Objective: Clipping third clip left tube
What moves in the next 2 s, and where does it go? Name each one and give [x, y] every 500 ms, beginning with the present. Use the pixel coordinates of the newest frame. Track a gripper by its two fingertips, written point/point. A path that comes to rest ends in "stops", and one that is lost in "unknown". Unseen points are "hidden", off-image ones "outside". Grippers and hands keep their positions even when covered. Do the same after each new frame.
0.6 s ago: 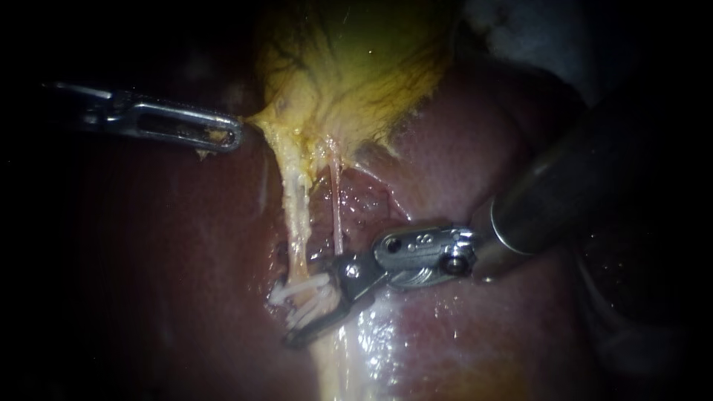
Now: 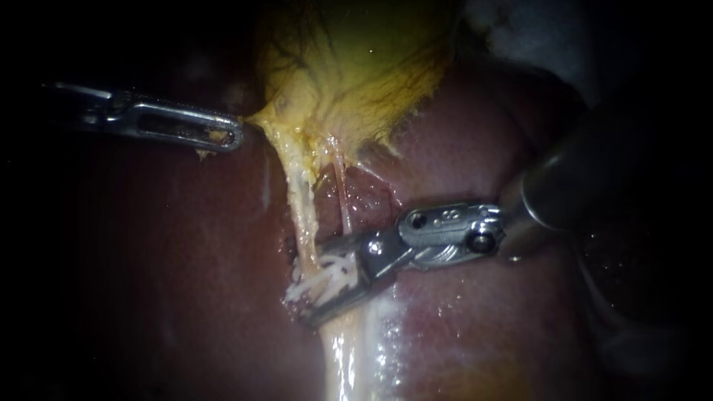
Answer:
white surgical clip: [325, 278] [317, 256] [301, 247] [284, 239] [271, 232]
pale yellow duct: [306, 226] [303, 226] [297, 224] [291, 221] [286, 219]
right gripper: [289, 254]/[299, 322] [283, 245]/[286, 291] [267, 239]/[270, 276] [252, 234]/[255, 261] [239, 229]/[242, 250]

